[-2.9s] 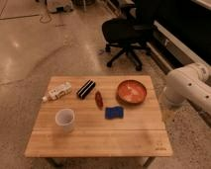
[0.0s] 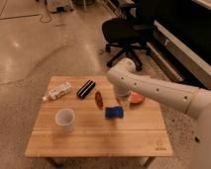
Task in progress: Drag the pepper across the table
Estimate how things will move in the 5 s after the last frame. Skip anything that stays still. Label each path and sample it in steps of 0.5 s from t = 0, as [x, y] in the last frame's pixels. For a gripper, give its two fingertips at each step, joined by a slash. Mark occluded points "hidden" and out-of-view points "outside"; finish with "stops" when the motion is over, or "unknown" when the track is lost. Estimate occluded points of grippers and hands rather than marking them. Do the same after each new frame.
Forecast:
dark red pepper: [99, 100] [99, 100] [99, 100] [98, 99] [96, 115] [91, 120] stops
robot's right gripper: [125, 112]/[117, 97] [113, 107]/[105, 94] [106, 108]/[98, 97] [105, 107]/[98, 97] [105, 104]/[100, 97] [105, 105]/[101, 99] [107, 104]/[103, 98] [110, 106]/[104, 96] [112, 107]/[106, 96] [113, 109]/[107, 98] [118, 110]/[111, 99]

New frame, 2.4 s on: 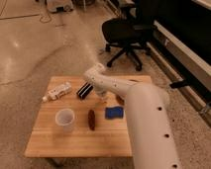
blue sponge: [114, 112] [114, 113] [115, 113] [115, 114] [115, 114] [116, 115] [116, 115] stops
robot's right gripper: [105, 104]/[101, 99] [107, 104]/[103, 98] [110, 106]/[104, 96] [113, 107]/[107, 96] [113, 109]/[107, 99] [117, 109]/[110, 98] [114, 110]/[108, 99] [116, 111]/[106, 97] [104, 112]/[92, 99] [93, 118]/[77, 109] [92, 118]/[80, 112]

